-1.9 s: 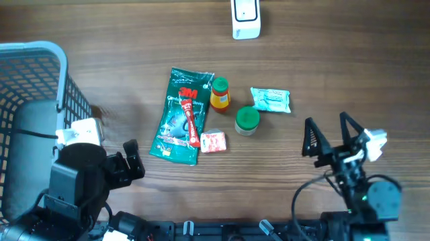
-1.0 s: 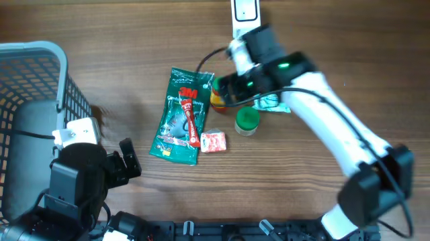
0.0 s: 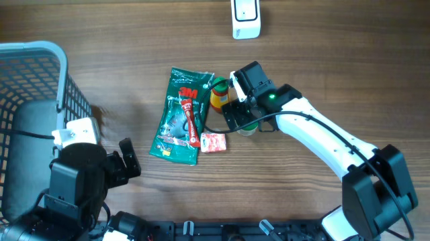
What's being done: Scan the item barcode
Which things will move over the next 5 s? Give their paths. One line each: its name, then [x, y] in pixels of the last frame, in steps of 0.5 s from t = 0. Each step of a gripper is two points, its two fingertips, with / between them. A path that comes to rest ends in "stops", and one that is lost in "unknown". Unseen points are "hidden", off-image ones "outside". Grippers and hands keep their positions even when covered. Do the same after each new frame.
small jar with green lid: [247, 120] [246, 123] [246, 123] [276, 117] [304, 108] [305, 108] [305, 109] [304, 109] [306, 110] [301, 115] [264, 130]
robot's right gripper: [228, 114]/[256, 101] [228, 121]/[254, 112] [233, 126]/[256, 118] [279, 107]/[298, 121] [301, 88]/[320, 114] [283, 79]/[316, 82] [285, 100]/[316, 102] [291, 110]/[311, 122] [294, 105]/[319, 120] [295, 106]/[311, 119] [242, 129]/[258, 143]

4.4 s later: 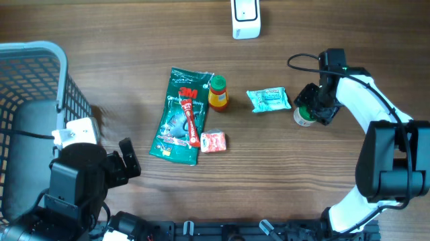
small jar with green lid: [308, 112] [269, 127] [242, 142] hidden hidden hidden hidden hidden hidden hidden hidden
robot's right gripper: [299, 106]/[316, 118] [258, 119]/[273, 134] [228, 135]/[245, 147] [273, 30]/[294, 34] [246, 0]/outside outside outside outside [324, 56]/[325, 57] [264, 92]/[264, 92] [265, 99]/[265, 100]

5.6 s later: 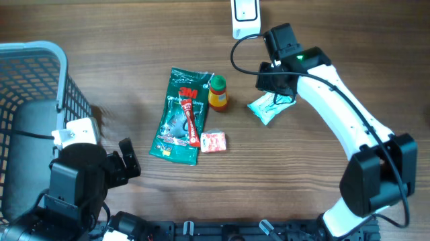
teal wipes packet: [271, 105] [270, 106] [269, 107] [269, 107] [272, 107] [275, 105] [271, 101] [260, 88] [264, 73] [263, 62] [258, 20]
robot's right gripper: [264, 83]/[274, 85] [258, 96]/[281, 101] [237, 97]/[248, 101] [239, 98]/[251, 102] [263, 119]/[267, 120] [259, 105]/[278, 100] [273, 100]/[273, 100] [263, 81]/[264, 81] [266, 70]/[266, 70] [273, 65]/[273, 66] [255, 14]/[255, 15]

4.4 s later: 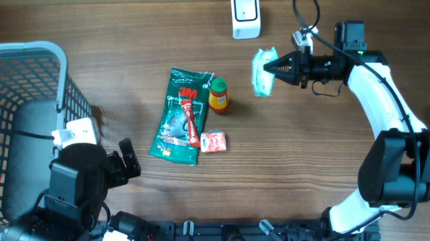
teal wipes packet: [264, 72] [261, 23] [247, 8] [400, 60] [427, 102] [427, 102] [427, 102] [427, 102] [427, 102] [427, 102] hidden
red sauce bottle with green cap: [218, 95] [218, 95] [218, 95] [218, 95] [218, 95] [218, 95] [218, 95] [238, 91] [262, 87] [284, 89] [284, 89]
robot's right gripper: [266, 68]/[266, 69] [260, 21]/[261, 21] outside [410, 41]/[411, 42] outside [253, 38]/[285, 37] [197, 82]/[222, 67] [207, 88]/[226, 78] [233, 79]/[246, 78] [283, 77]/[294, 85] [325, 36]/[341, 72]

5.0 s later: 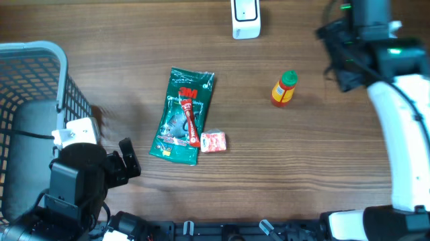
red sauce bottle with green cap: [284, 89] [284, 89] [274, 91] [266, 96] [257, 102] [256, 104] [263, 95] [271, 74] [279, 53] [307, 44] [348, 43]
robot's right gripper: [325, 36]/[341, 72] [301, 66]/[310, 94] [265, 77]/[278, 102] [260, 83]/[270, 108] [255, 95]/[264, 119] [251, 101]/[257, 116] [248, 104]/[256, 121] [249, 103]/[254, 120] [272, 65]/[276, 82] outside/[287, 13] outside/[262, 1]

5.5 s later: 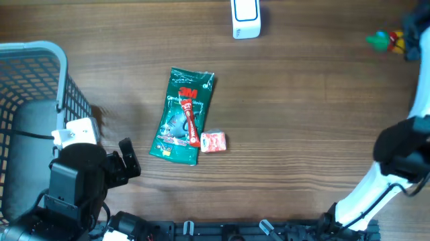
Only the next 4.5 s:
red sauce bottle with green cap: [390, 42] [401, 65] [413, 89] [418, 99] stops
small pink and white packet: [213, 141] [213, 141] [213, 141] [213, 141] [213, 139] [213, 138] [230, 123] [257, 99] [270, 48] [258, 17]
robot's right gripper: [419, 35]/[420, 55] outside [357, 6]/[380, 31] [201, 116]/[225, 100] [211, 135]/[228, 129] [215, 143]/[216, 142] [249, 123]/[250, 124] [255, 126]/[256, 127] [284, 17]/[285, 17] outside

